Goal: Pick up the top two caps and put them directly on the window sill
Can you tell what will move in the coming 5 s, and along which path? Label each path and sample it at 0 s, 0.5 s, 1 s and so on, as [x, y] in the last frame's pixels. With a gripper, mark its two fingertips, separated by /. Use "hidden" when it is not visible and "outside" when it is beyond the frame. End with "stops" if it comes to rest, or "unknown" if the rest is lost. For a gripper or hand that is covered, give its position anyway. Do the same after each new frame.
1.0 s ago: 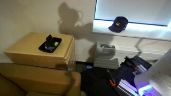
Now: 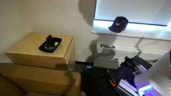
gripper: outside outside outside [137, 1]/[126, 1] [128, 11]/[121, 10] [127, 12]/[120, 11] [126, 20]/[119, 19] [126, 22]/[120, 21] [127, 24]/[121, 23] [123, 25]/[120, 24] [123, 24]/[122, 24]

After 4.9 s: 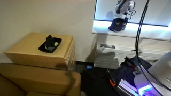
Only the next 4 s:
navy Cal cap: [118, 25] [119, 21] [119, 19] [113, 17] [106, 18] [105, 25] [103, 27] [103, 26] [104, 26]
light grey cap: [119, 26] [120, 24] [119, 22] [115, 19] [107, 20] [106, 27] [103, 28] stops
gripper: [123, 24]/[122, 24] [124, 20]/[123, 20] [123, 18]/[123, 18] [117, 15]/[117, 15] [110, 17]/[109, 17] [110, 26]/[109, 25] [107, 27]/[106, 26] [107, 25]/[106, 25] [111, 26]/[107, 25]

